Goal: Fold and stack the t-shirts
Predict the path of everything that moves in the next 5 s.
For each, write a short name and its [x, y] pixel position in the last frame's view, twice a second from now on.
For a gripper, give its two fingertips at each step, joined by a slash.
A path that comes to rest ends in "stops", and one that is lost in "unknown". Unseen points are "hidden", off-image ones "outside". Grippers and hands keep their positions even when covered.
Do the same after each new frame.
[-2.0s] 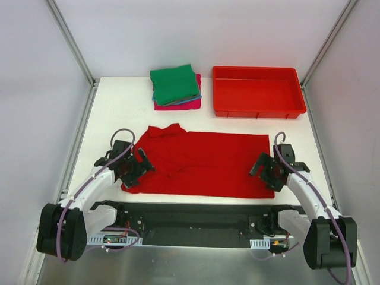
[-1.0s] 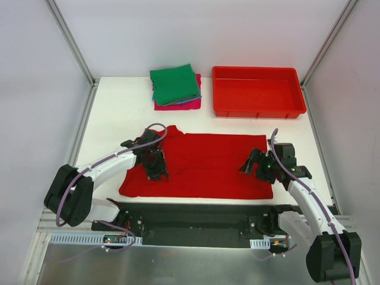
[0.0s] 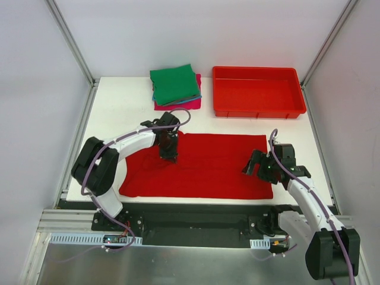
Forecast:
robot's left gripper: [177, 162]/[177, 162] [179, 152]/[187, 154] [161, 161]/[179, 161] [161, 161]/[180, 159] [158, 135]/[177, 132] [151, 150]/[169, 147] [159, 141]/[177, 138] [156, 135]/[174, 132] [161, 119]/[178, 116] [151, 121]/[167, 118] [150, 115]/[160, 113]

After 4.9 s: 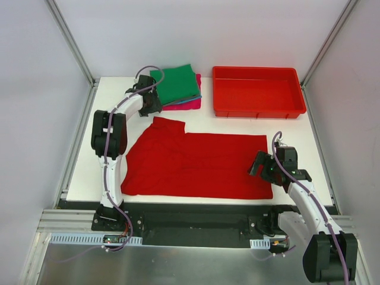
robot's left gripper: [149, 115]/[159, 111] [154, 116]/[158, 114] [156, 118]/[160, 117] [159, 119]/[159, 119] [156, 116]/[156, 116] [159, 113]/[159, 113] [161, 108]/[161, 108] [164, 109]/[164, 109] [164, 109]/[164, 109] [163, 105]/[163, 105] [161, 122]/[161, 122]
robot's right gripper: [249, 171]/[266, 178] [249, 171]/[266, 178] [249, 171]/[266, 178] [249, 170]/[266, 177] [252, 168]/[270, 176] [256, 134]/[273, 143] [257, 131]/[270, 137] [260, 134]/[267, 137] [264, 138]/[264, 138] [261, 130]/[261, 130] [257, 139]/[257, 139]

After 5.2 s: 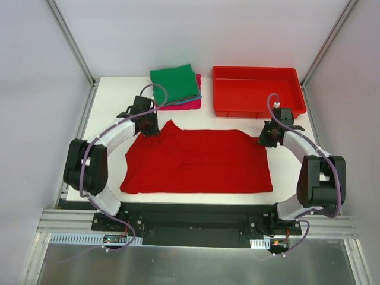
red t-shirt: [196, 160] [197, 163] [197, 165] [197, 167] stops
robot's left gripper: [159, 133]/[159, 133] [151, 142]/[151, 142] [145, 149]/[145, 149] [144, 153]/[144, 153] [142, 159]/[142, 159] [141, 160]/[141, 160] [141, 166]/[141, 166] [138, 182]/[149, 175] [148, 169]/[163, 161] [166, 170]/[183, 168] [151, 156]/[170, 153]
robot's right gripper: [258, 143]/[258, 143] [262, 145]/[262, 145] [266, 147]/[266, 147] [268, 148]/[268, 148] [270, 149]/[270, 149] [271, 148]/[271, 148] [271, 154]/[271, 154] [265, 160]/[279, 167] [254, 154]/[270, 161] [250, 159]/[266, 164] [250, 159]/[266, 165]

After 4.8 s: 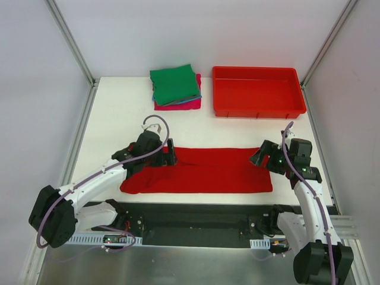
red t-shirt: [197, 170] [197, 170] [197, 170] [197, 170] [197, 170] [197, 170] [197, 170] [196, 167] [183, 161] [168, 154] [154, 145]
robot's left gripper: [158, 160]/[176, 159] [157, 161]/[176, 158] [172, 175]/[189, 176] [176, 173]/[194, 178] [176, 171]/[195, 174] [183, 171]/[201, 174] [160, 158]/[179, 156] [145, 161]/[161, 151] [139, 135]/[152, 123] [135, 119]/[149, 108] [125, 102]/[136, 90]
robot's right gripper: [250, 159]/[266, 164] [251, 159]/[267, 165] [251, 159]/[267, 165] [251, 159]/[267, 165] [252, 160]/[268, 166] [252, 161]/[268, 166] [247, 157]/[263, 163] [243, 153]/[260, 160] [228, 173]/[244, 176] [209, 179]/[223, 181] [177, 179]/[192, 178]

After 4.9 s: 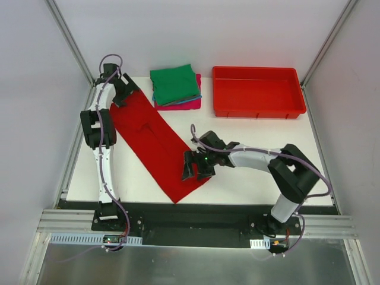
red t-shirt: [156, 146] [147, 139] [144, 137] stops
robot's left gripper: [127, 104]/[139, 92] [123, 94]/[132, 81] [128, 82]/[142, 72] [152, 172]/[171, 171] [154, 185]/[170, 184] [155, 190]/[170, 188] [147, 199]/[157, 196] [148, 196]/[154, 194] [154, 195]/[154, 195] [160, 202]/[160, 202] [167, 200]/[167, 200]
robot's right gripper: [182, 180]/[197, 179] [162, 173]/[176, 172] [179, 161]/[194, 155] [209, 162]/[225, 161] [207, 165]/[222, 164] [203, 169]/[219, 168] [190, 168]/[205, 168] [185, 172]/[198, 172] [190, 175]/[191, 175] [196, 181]/[196, 181] [197, 180]/[197, 180]

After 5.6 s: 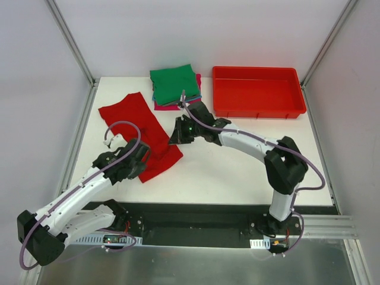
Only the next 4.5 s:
red t-shirt: [141, 136] [139, 134] [138, 132] [138, 131] [138, 131] [138, 131] [138, 131] [138, 131] [148, 147] [165, 163]
robot's left gripper: [139, 168]/[139, 168] [128, 153]/[128, 153] [126, 146]/[126, 146] [126, 146]/[127, 145] [121, 148]/[137, 135] [133, 151]/[148, 139] [138, 133]/[153, 123] [137, 126]/[151, 116] [147, 142]/[162, 133] [149, 144]/[167, 137]
robot's right gripper: [169, 143]/[169, 143] [163, 125]/[163, 125] [158, 120]/[158, 120] [156, 120]/[158, 120] [155, 124]/[168, 126] [155, 142]/[168, 141] [156, 147]/[169, 146] [157, 148]/[169, 147] [171, 163]/[183, 163] [191, 168]/[205, 167]

